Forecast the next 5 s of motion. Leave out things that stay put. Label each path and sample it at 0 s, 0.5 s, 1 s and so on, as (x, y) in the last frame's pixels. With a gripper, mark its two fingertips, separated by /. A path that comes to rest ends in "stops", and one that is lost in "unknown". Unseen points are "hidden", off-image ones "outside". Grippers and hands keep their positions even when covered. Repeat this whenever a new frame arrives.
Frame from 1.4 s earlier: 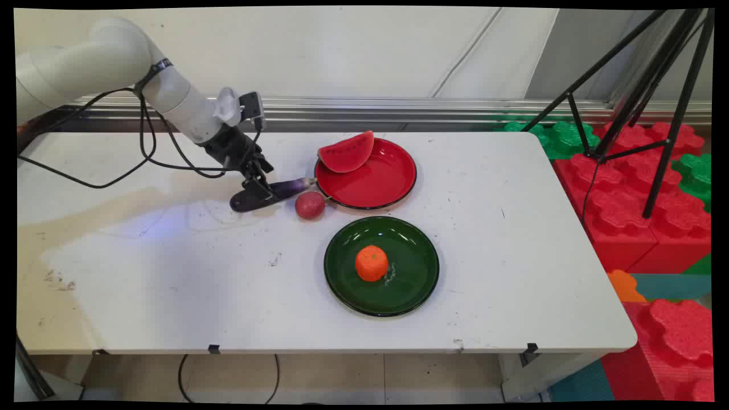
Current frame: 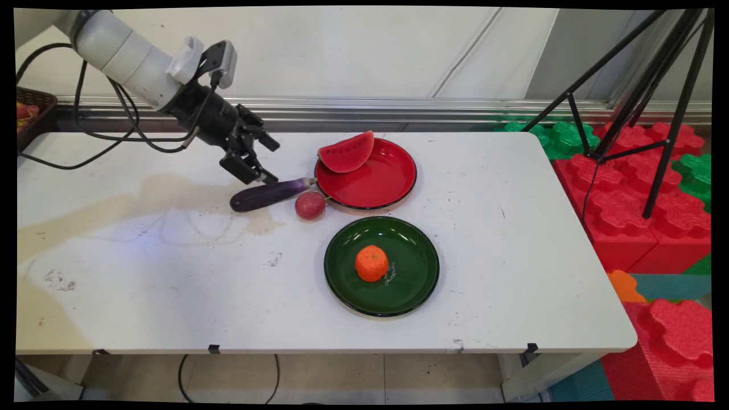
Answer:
orange tangerine: (371, 263) (371, 263) (371, 263) (371, 263) (371, 263) (372, 263) (372, 262) (373, 261) (375, 260) (376, 254) (376, 236)
black robot gripper: (275, 181)/(277, 147) (297, 197)/(302, 159) (323, 217)/(328, 176) (344, 240)/(350, 199) (356, 259)/(362, 218) (362, 270)/(369, 229) (367, 273)/(372, 233) (371, 276)/(376, 238) (375, 274)/(378, 244) (376, 270)/(379, 238) (377, 252)/(378, 220)

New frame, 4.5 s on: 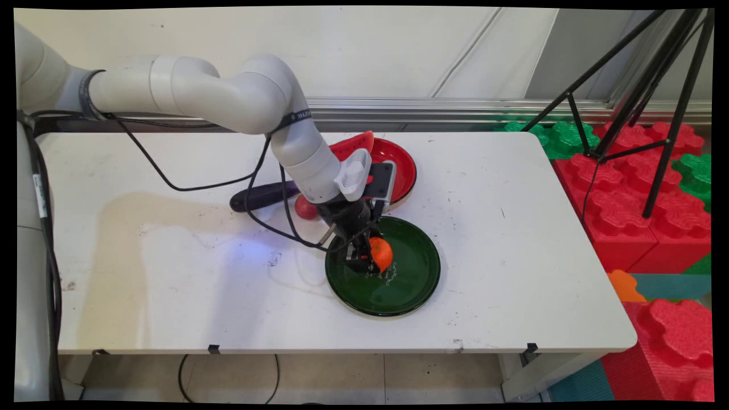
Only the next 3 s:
orange tangerine: (376, 255) (376, 237) (355, 218) (327, 205) (294, 206) (279, 215) (275, 223)
black robot gripper: (376, 271)/(379, 239) (377, 253)/(378, 221) (355, 234)/(356, 203) (327, 222)/(328, 190) (294, 223)/(296, 191) (280, 231)/(282, 201) (276, 237)/(278, 208)

